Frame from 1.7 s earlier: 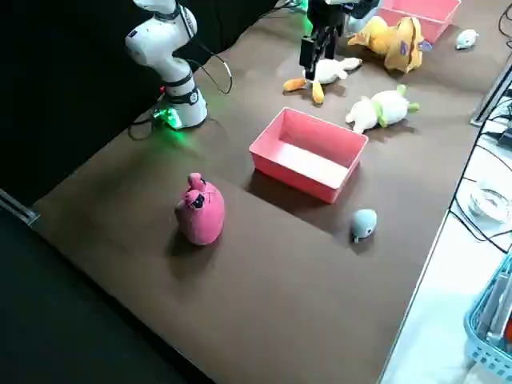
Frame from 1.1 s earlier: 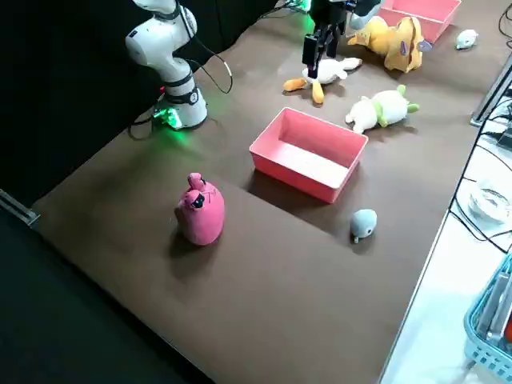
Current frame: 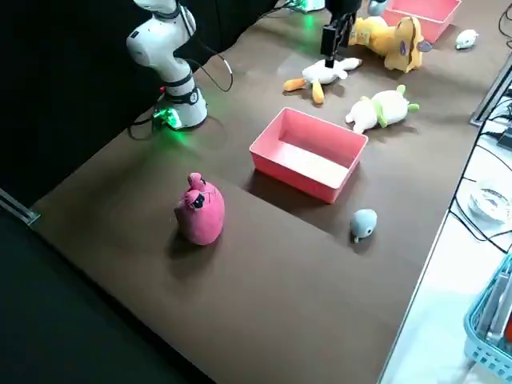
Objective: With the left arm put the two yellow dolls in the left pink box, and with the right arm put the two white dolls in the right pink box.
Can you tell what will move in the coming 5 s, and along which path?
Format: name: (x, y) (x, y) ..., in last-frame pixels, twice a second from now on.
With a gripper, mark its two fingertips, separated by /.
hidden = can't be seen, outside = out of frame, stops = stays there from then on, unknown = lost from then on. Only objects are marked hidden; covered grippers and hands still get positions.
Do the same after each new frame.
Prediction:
white plush doll with green limbs: (382, 109) (382, 109) (382, 109) (382, 109) (382, 109) (383, 109) (385, 107) (386, 105) (377, 97) (361, 97) (339, 109)
yellow plush doll with purple patches: (406, 46) (406, 46) (406, 47) (413, 31) (421, 12) (424, 3) (421, 5) (419, 8) stops
left gripper: (330, 67)/(344, 47) (346, 69)/(355, 51) (363, 72)/(366, 54) (372, 85)/(374, 70) (381, 101)/(381, 87) (386, 107)/(386, 96) (388, 102)/(388, 93) (389, 98)/(390, 91) (381, 88)/(383, 82) (366, 88)/(368, 82) (344, 100)/(347, 93)

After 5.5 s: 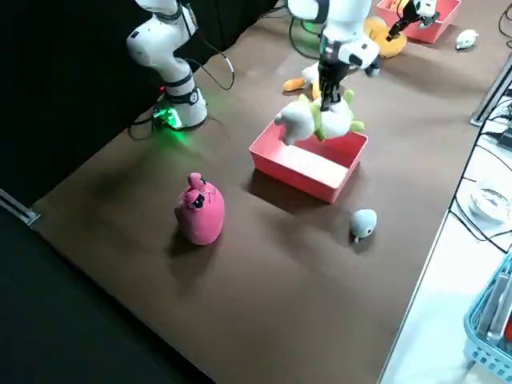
white plush doll with green limbs: (318, 119) (304, 135) (298, 140) (294, 142) (290, 144) stops
white plush goose with orange feet: (323, 75) (323, 75) (323, 75) (323, 75) (323, 75) (323, 75) (323, 75) (323, 75) (325, 78) (328, 80) (323, 91)
yellow plush duck: (379, 38) (387, 23) (394, 16) (401, 11) (409, 6) stops
left gripper: (324, 110)/(328, 104) (311, 128)/(316, 122) (311, 127)/(313, 118) (314, 122)/(312, 109) (317, 117)/(311, 100) (333, 71)/(321, 55) (334, 63)/(320, 50) (331, 68)/(317, 56) (331, 71)/(322, 62) (333, 75)/(328, 69) (325, 86)/(323, 81)
right gripper: (389, 40)/(390, 34) (399, 22)/(399, 17) (406, 14)/(404, 10) (412, 9)/(408, 5) (418, 4)/(412, 1) outside outside outside outside outside outside

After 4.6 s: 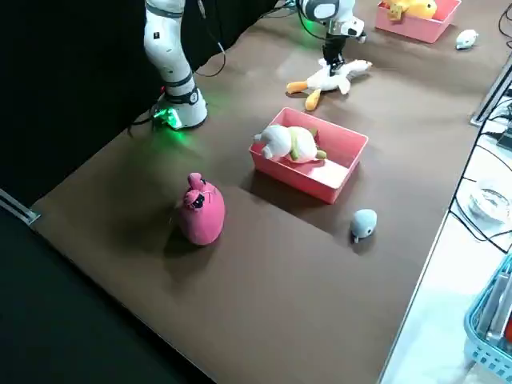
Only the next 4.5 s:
white plush goose with orange feet: (328, 81) (322, 94) (316, 108) (310, 121) (310, 137) (314, 144) (317, 150) (320, 155) stops
left gripper: (333, 75)/(329, 70) (323, 88)/(322, 83) (314, 101)/(315, 96) (305, 115)/(309, 109) (311, 134)/(315, 128) (321, 124)/(326, 114) (331, 110)/(337, 95) (337, 95)/(345, 76) (325, 81)/(336, 61) (313, 66)/(327, 46)

